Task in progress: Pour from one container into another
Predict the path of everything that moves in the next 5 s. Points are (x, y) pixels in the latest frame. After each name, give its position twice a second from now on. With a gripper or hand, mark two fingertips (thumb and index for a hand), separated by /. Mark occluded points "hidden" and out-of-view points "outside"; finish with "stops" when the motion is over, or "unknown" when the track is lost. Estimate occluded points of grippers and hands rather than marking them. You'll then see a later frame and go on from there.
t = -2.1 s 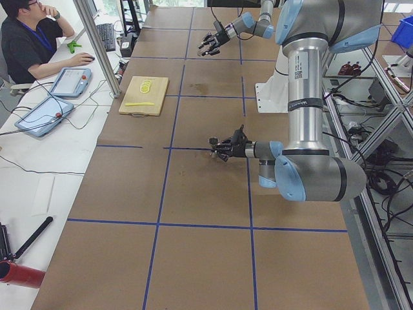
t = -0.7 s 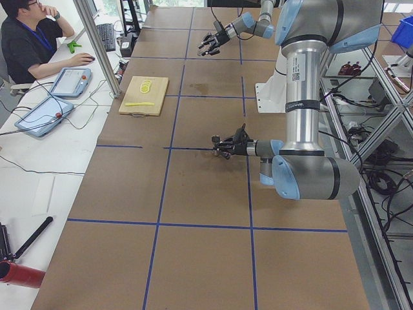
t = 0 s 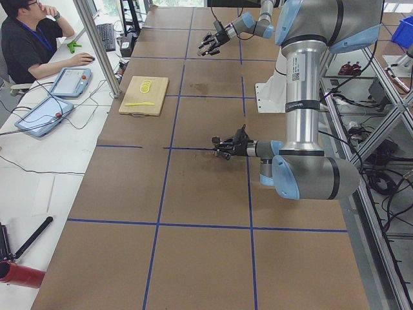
robot's left gripper: (214, 149)/(215, 146) (214, 149)/(215, 146) (213, 149)/(215, 146) (213, 150)/(215, 144) (213, 153)/(218, 141) (212, 151)/(218, 138) (211, 145)/(217, 131) (211, 141)/(218, 127) (202, 136)/(212, 124) (188, 141)/(201, 132) (174, 163)/(189, 156)

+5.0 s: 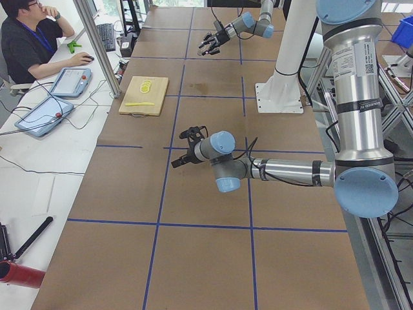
small clear glass: (202, 50) (202, 50) (202, 50) (202, 50) (203, 46) (205, 46) (206, 47) (210, 51) (213, 55) (214, 57) (215, 58)
robot's left gripper: (174, 163)/(189, 156) (155, 192)/(173, 184) (152, 220)/(165, 200) (176, 239)/(184, 215) (181, 241)/(188, 217) (181, 240)/(188, 216) stops
robot's right gripper: (200, 53)/(197, 47) (200, 53)/(197, 47) (200, 53)/(197, 47) (200, 52)/(197, 46) (202, 48)/(199, 43) (203, 47)/(202, 42) (203, 49)/(202, 44) (206, 53)/(206, 48) (210, 57)/(210, 53) (212, 61)/(211, 57) (213, 62)/(212, 58)

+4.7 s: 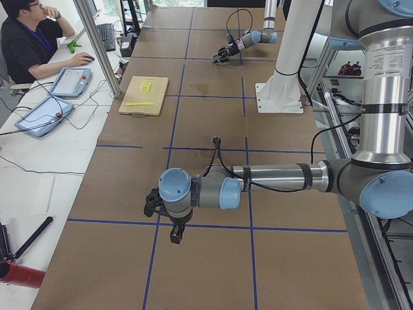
human hand (with wristwatch) on the left: (43, 11)/(39, 5) (43, 11)/(39, 5) (43, 11)/(39, 5) (43, 11)/(39, 5) (69, 16)/(71, 13) (97, 22)/(105, 21) (97, 24)/(105, 24) stops
robot's right gripper: (213, 62)/(212, 58) (213, 62)/(212, 58) (215, 63)/(213, 56) (215, 62)/(213, 54) (212, 58)/(210, 50) (206, 52)/(204, 44) (198, 48)/(196, 40) (196, 39)/(194, 32) (199, 19)/(197, 13) (205, 6)/outside (213, 4)/outside

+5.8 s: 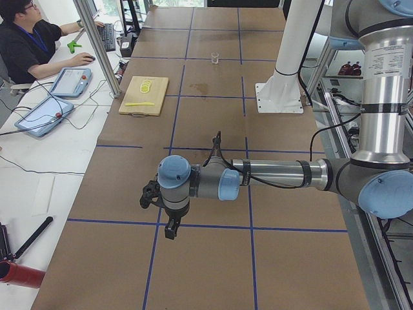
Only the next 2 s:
robot's left gripper: (173, 236)/(182, 213) (176, 241)/(185, 218) (180, 244)/(188, 220) stops

